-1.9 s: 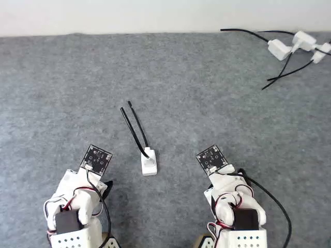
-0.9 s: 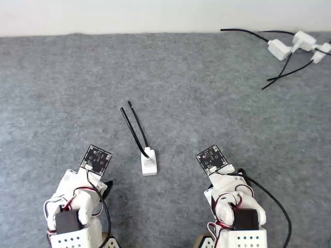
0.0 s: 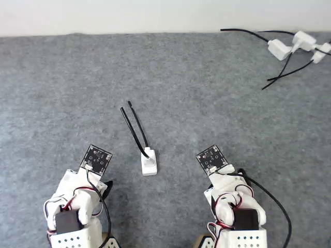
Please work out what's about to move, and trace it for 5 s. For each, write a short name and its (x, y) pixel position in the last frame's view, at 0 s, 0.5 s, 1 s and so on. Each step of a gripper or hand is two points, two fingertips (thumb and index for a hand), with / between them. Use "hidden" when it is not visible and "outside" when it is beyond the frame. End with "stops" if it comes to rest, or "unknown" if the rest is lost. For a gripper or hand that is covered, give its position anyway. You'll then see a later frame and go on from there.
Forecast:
joined white plug and socket with black cords: (144, 148) (144, 148) (144, 148) (144, 148) (146, 140) (228, 121) (302, 118) (302, 91) (302, 85) stops
hand on the right: outside outside outside (143, 164)/(133, 154) (146, 140)/(136, 133) (248, 105)/(235, 92) (320, 92)/(315, 75) outside outside outside (328, 129)/(330, 122)

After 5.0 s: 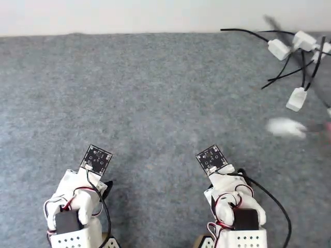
white socket with black cord: (293, 128) hidden hidden hidden hidden hidden hidden hidden hidden (165, 167) (151, 161)
hand on the left: outside outside outside outside outside outside outside outside outside (173, 185)/(157, 161) (170, 152)/(141, 156)

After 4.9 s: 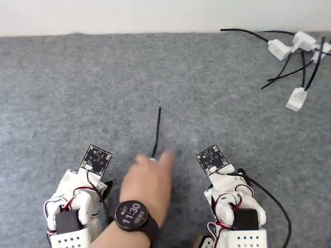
white plug with black cord: hidden hidden hidden (264, 138) (223, 141) (218, 142) (214, 143) stops
hand on the right: outside outside outside (254, 145)/(266, 137) (218, 141)/(225, 136) outside outside outside outside outside outside

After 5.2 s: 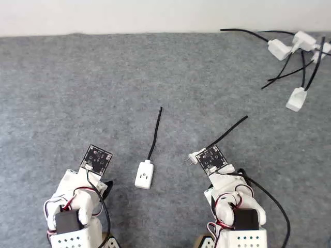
left gripper: (88, 172)/(113, 181) (85, 168)/(110, 179) (83, 165)/(108, 177) (78, 158)/(105, 170) (64, 132)/(99, 145) (45, 109)/(90, 125) (65, 107)/(111, 124) (80, 111)/(120, 131) (96, 116)/(129, 138) (100, 117)/(130, 140) (98, 116)/(127, 139)
right gripper: (214, 181)/(240, 168) (206, 184)/(231, 168) (198, 186)/(222, 167) (190, 189)/(213, 167) (187, 187)/(208, 163) (204, 165)/(233, 146) (228, 156)/(261, 142) (219, 170)/(242, 152) (210, 184)/(224, 161) (207, 186)/(216, 161) (209, 179)/(215, 155)

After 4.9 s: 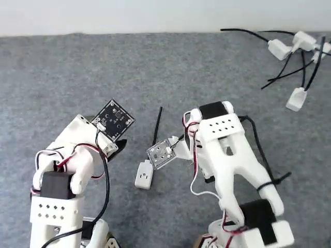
white plug with black cord: (214, 143) (214, 143) (214, 143) (214, 144) (214, 147) (215, 150) (216, 151) (222, 165) (228, 178) (231, 183) (232, 185)
right gripper: (208, 181)/(216, 157) (210, 171)/(212, 148) (211, 164)/(207, 143) (207, 162)/(202, 144) (205, 162)/(202, 151) (207, 170)/(204, 157) (208, 174)/(206, 159) (211, 179)/(208, 171) (213, 181)/(209, 177) (214, 179)/(207, 175) (213, 169)/(207, 161)

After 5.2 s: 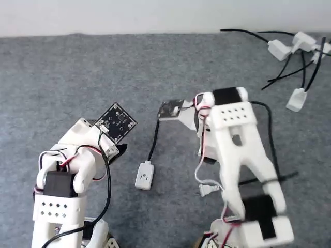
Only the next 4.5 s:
white plug with black cord: (232, 185) (232, 185) (232, 185) (232, 185) (232, 185) (226, 156) (218, 141) (217, 138) stops
left gripper: (100, 120)/(128, 144) (102, 121)/(129, 146) (109, 123)/(134, 148) (117, 126)/(140, 151) (126, 128)/(147, 154) (126, 128)/(147, 154) (126, 128)/(147, 154) (125, 127)/(148, 152) (122, 124)/(153, 144) (119, 125)/(151, 144)
right gripper: (212, 163)/(207, 152) (219, 171)/(226, 157) (220, 177)/(233, 164) (220, 180)/(236, 166) (220, 183)/(238, 167) (220, 183)/(238, 167) (220, 183)/(238, 167) (218, 186)/(236, 171) (217, 187)/(236, 172) (225, 167)/(245, 148)
hand on the right: outside outside outside outside (257, 179)/(255, 174) (242, 162)/(241, 153) outside outside outside outside

